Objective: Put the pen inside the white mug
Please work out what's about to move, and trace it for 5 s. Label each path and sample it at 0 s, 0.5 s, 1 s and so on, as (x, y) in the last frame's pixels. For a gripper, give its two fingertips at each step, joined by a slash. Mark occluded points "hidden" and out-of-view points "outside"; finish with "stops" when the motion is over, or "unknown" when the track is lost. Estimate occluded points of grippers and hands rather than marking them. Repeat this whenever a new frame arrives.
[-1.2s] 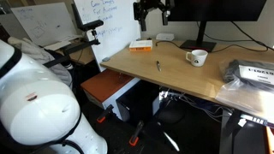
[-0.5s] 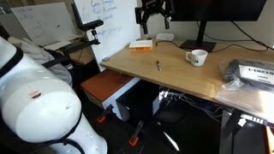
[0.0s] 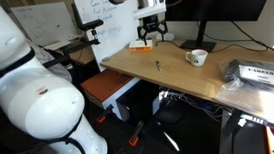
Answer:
black and silver pen: (159, 66) (159, 66) (159, 66) (159, 66) (159, 66) (159, 66) (167, 58) (178, 50) (187, 44) (193, 44) (197, 45)
gripper: (163, 42)/(147, 45) (160, 49)/(147, 52) (160, 49)/(147, 51) (163, 58)/(150, 60) (160, 63)/(153, 64) (160, 64)/(158, 64) (166, 56)/(164, 56) (181, 46)/(178, 46) (191, 41)/(189, 41) (197, 38)/(195, 38) (199, 41)/(198, 42)

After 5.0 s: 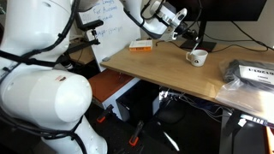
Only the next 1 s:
black and silver pen: (197, 45) (203, 42) (202, 50)
gripper: (199, 41)/(198, 42) (206, 38)/(204, 38) (208, 47)/(205, 47)

